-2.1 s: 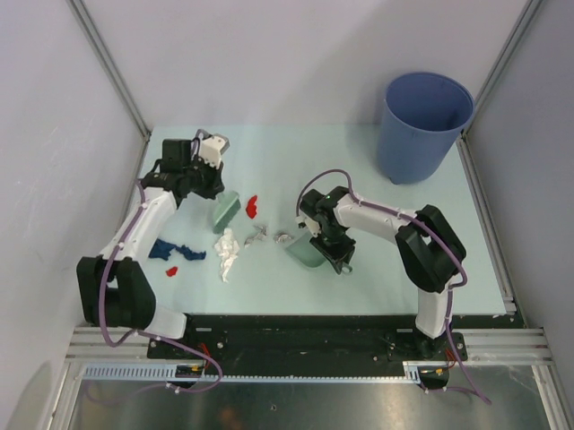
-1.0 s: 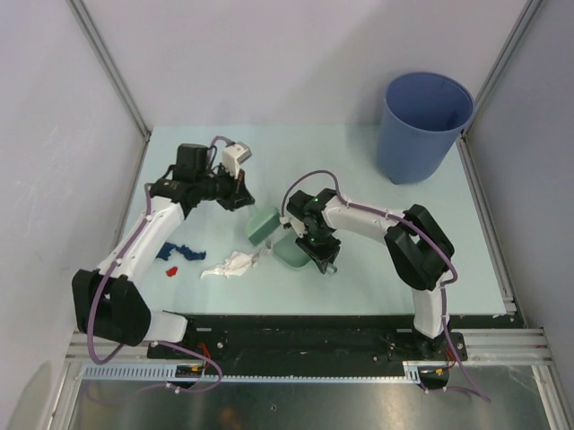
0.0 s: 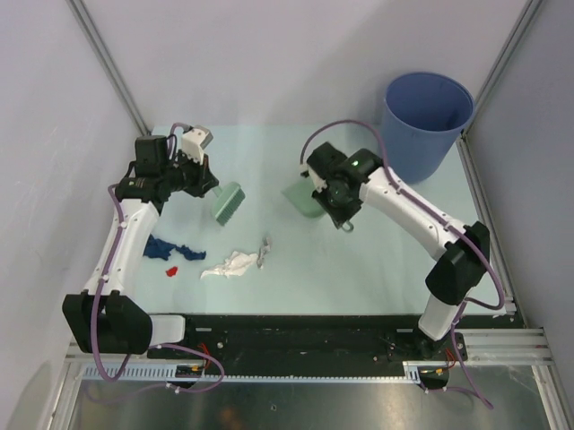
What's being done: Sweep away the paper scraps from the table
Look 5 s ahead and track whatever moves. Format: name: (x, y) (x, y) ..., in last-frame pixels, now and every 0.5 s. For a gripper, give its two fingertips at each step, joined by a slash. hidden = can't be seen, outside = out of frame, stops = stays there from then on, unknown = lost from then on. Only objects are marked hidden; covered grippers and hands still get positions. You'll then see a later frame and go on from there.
green hand brush: (227, 202) (226, 202) (226, 203) (226, 203) (225, 203) (225, 203) (225, 204) (224, 208) (229, 216) (235, 224) (256, 245)
green dustpan: (310, 201) (347, 129) (410, 93) (451, 72) (454, 74) (458, 64) (418, 76) (339, 167) (307, 226) (296, 263) (288, 269)
white paper scrap: (232, 265) (232, 265) (232, 265) (232, 265) (232, 265) (232, 265) (232, 265) (232, 265) (232, 265) (232, 265) (246, 280)
robot's left gripper: (217, 181)/(217, 181) (216, 181)/(216, 181) (216, 181)/(216, 181) (216, 183)/(216, 183) (215, 184)/(215, 184) (215, 184)/(215, 184) (215, 184)/(215, 184) (216, 188)/(216, 188) (215, 192)/(215, 192) (221, 198)/(221, 198) (253, 222)/(253, 222)
robot's right gripper: (340, 225)/(345, 220) (369, 160)/(375, 157) (439, 122)/(447, 120) (473, 108)/(477, 102) (491, 90)/(493, 84) (499, 82)/(504, 76) (452, 106)/(460, 105) (345, 197)/(351, 194) (330, 264)/(334, 260) (328, 285)/(332, 280) (319, 288)/(323, 283)

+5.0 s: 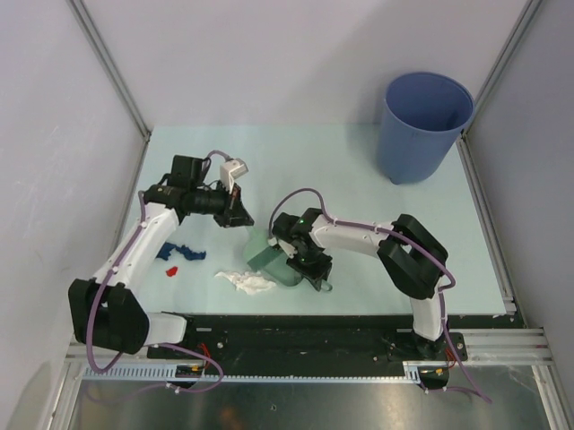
green hand brush: (258, 247) (239, 230) (220, 215) (219, 217) (219, 219) (219, 220) (219, 223) (219, 223) (218, 224) (211, 228) (203, 241)
green dustpan: (287, 269) (291, 257) (317, 209) (355, 120) (450, 68) (456, 68) (470, 38) (388, 83) (292, 215) (291, 269) (291, 280)
robot's left gripper: (253, 222)/(253, 222) (230, 201)/(230, 201) (213, 194)/(213, 194) (214, 195)/(214, 195) (215, 199)/(215, 199) (215, 199)/(215, 199) (215, 202)/(215, 202) (215, 202)/(215, 202) (215, 202)/(215, 202) (209, 206)/(209, 206) (202, 217)/(202, 217)
robot's right gripper: (319, 288)/(323, 283) (319, 281)/(323, 276) (338, 242)/(343, 238) (367, 148)/(373, 145) (457, 115)/(464, 112) (486, 90)/(489, 84) (491, 76)/(497, 71) (387, 129)/(395, 126) (319, 247)/(323, 243) (326, 288)/(329, 282) (324, 298)/(328, 293)

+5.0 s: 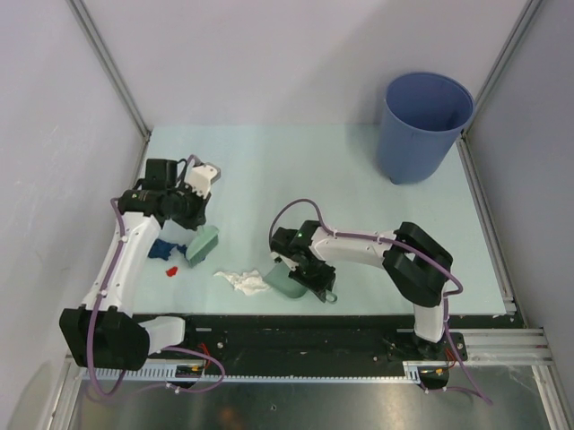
green hand brush: (202, 242) (235, 254) (236, 249) (228, 241) (216, 236) (211, 241) (211, 245) (211, 247) (213, 250) (233, 263) (233, 233)
green dustpan: (291, 281) (280, 274) (270, 268) (276, 276) (291, 298) (292, 310) (286, 279) (290, 288) (291, 309) (266, 292) (264, 286)
small dark blue paper scrap: (190, 253) (209, 265) (218, 262) (223, 260) (228, 258) (228, 257) (226, 257) (225, 257) (226, 258) (247, 275) hidden
robot's left gripper: (204, 220)/(204, 220) (233, 231)/(233, 231) (238, 228)/(238, 228) (220, 209)/(220, 209) (211, 211)/(211, 211) (210, 222)/(210, 222) (210, 224)/(210, 224) (210, 224)/(210, 224) (211, 227)/(211, 227) (235, 237)/(235, 237) (227, 209)/(227, 209)
robot's right gripper: (324, 299)/(328, 294) (312, 293)/(316, 288) (302, 287)/(306, 283) (301, 279)/(305, 274) (325, 304)/(329, 299) (335, 342)/(338, 336) (313, 294)/(317, 290) (325, 305)/(329, 299) (327, 323)/(331, 317) (300, 306)/(303, 301) (298, 304)/(302, 299)

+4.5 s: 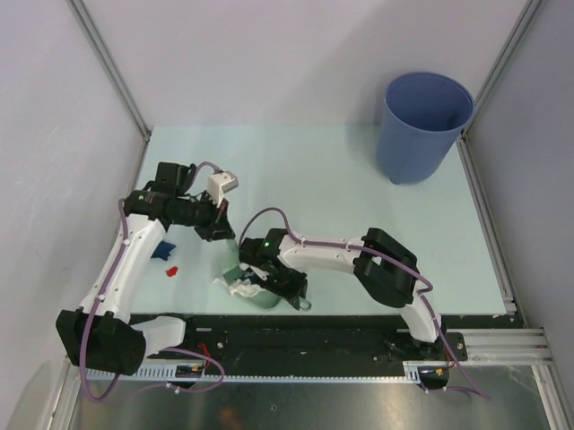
green hand brush: (235, 264) (232, 230) (203, 213) (185, 218) (187, 220) (192, 225) (192, 225) (191, 224) (191, 223) (194, 224) (207, 227)
green dustpan: (264, 291) (264, 286) (267, 278) (280, 242) (313, 180) (381, 109) (447, 79) (453, 72) (467, 53) (452, 48) (368, 133)
white paper scrap: (240, 285) (243, 276) (249, 265) (267, 221) (290, 174) (300, 210) stops
small dark blue paper scrap: (248, 276) hidden hidden hidden hidden (377, 122) (430, 97) hidden hidden hidden hidden
robot's left gripper: (235, 235)/(235, 235) (227, 206)/(227, 206) (195, 190)/(195, 190) (179, 195)/(179, 195) (182, 198)/(182, 198) (186, 203)/(186, 203) (186, 202)/(186, 202) (185, 202)/(185, 202) (185, 202)/(185, 202) (186, 202)/(186, 202) (202, 204)/(202, 204)
robot's right gripper: (299, 306)/(302, 300) (298, 305)/(302, 299) (301, 296)/(305, 291) (311, 271)/(315, 266) (335, 217)/(341, 213) (396, 149)/(404, 148) (462, 120)/(470, 117) (486, 93)/(489, 87) (500, 84)/(504, 79) (491, 78)/(501, 77) (351, 174)/(357, 171)

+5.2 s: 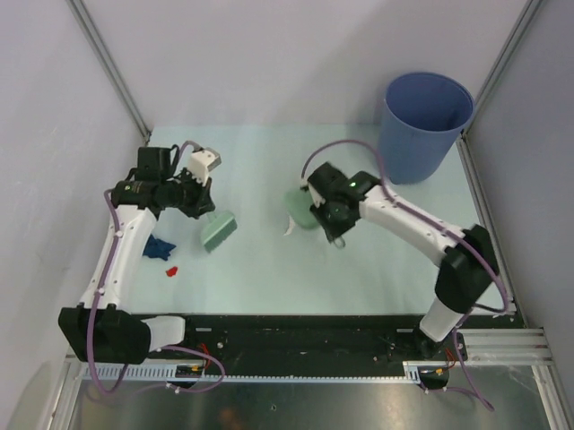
green hand brush: (217, 229) (250, 203) (281, 198) (278, 188) (263, 176) (228, 174) (203, 193) (197, 202) stops
green dustpan: (308, 211) (312, 242) (312, 236) (309, 232) (307, 228) (304, 220) (322, 177) (419, 100) (461, 77) (467, 50) (374, 88)
white paper scrap: (300, 210) (300, 212) (299, 214) (297, 214) (293, 214) (289, 204) (311, 157) (409, 72) (422, 92) hidden hidden
robot's left gripper: (214, 207)/(214, 207) (249, 173)/(249, 173) (286, 177)/(286, 177) (281, 172)/(281, 172) (264, 155)/(264, 155) (214, 145)/(214, 145) (194, 179)/(194, 179) (191, 181)/(191, 181) stops
robot's right gripper: (332, 238)/(338, 234) (341, 272)/(346, 268) (337, 258)/(342, 255) (336, 252)/(341, 249) (330, 253)/(335, 250) (330, 251)/(334, 247) (340, 216)/(345, 212) (411, 131)/(418, 130) (489, 108)/(496, 103) (504, 80)/(507, 74) (387, 104)/(395, 100)

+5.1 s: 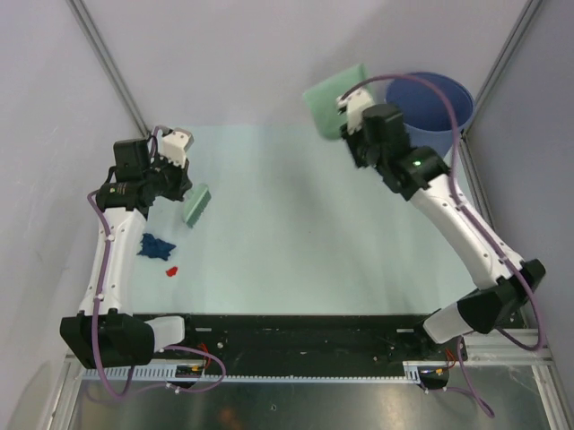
green hand brush: (196, 203) (168, 212) (144, 227) (154, 241) (210, 244) (215, 238) (201, 236) (195, 233) (184, 225) (209, 230) (236, 234)
green dustpan: (339, 105) (307, 209) (300, 237) (293, 259) (293, 267) (290, 265) (287, 264) (286, 266) (284, 273) (268, 269) (265, 264)
large dark blue paper scrap: (156, 247) (156, 247) (156, 247) (171, 250) (202, 252) (226, 250) (222, 249) (218, 246) (212, 237) (230, 238) (262, 258)
robot's left gripper: (189, 184)/(189, 184) (169, 192)/(169, 192) (132, 216)/(132, 216) (171, 227)/(171, 227) (226, 221)/(226, 221) (218, 203)/(218, 203) (200, 209)/(200, 209) (196, 205)/(196, 205) (184, 196)/(184, 196) (224, 207)/(224, 207) (233, 203)/(233, 203)
robot's right gripper: (353, 147)/(360, 143) (330, 238)/(335, 235) (327, 259)/(332, 255) (327, 278)/(331, 273) (325, 286)/(329, 282) (321, 286)/(326, 280) (318, 287)/(331, 274) (324, 289)/(328, 286) (326, 297)/(330, 291) (308, 288)/(312, 282) (306, 283)/(310, 277)

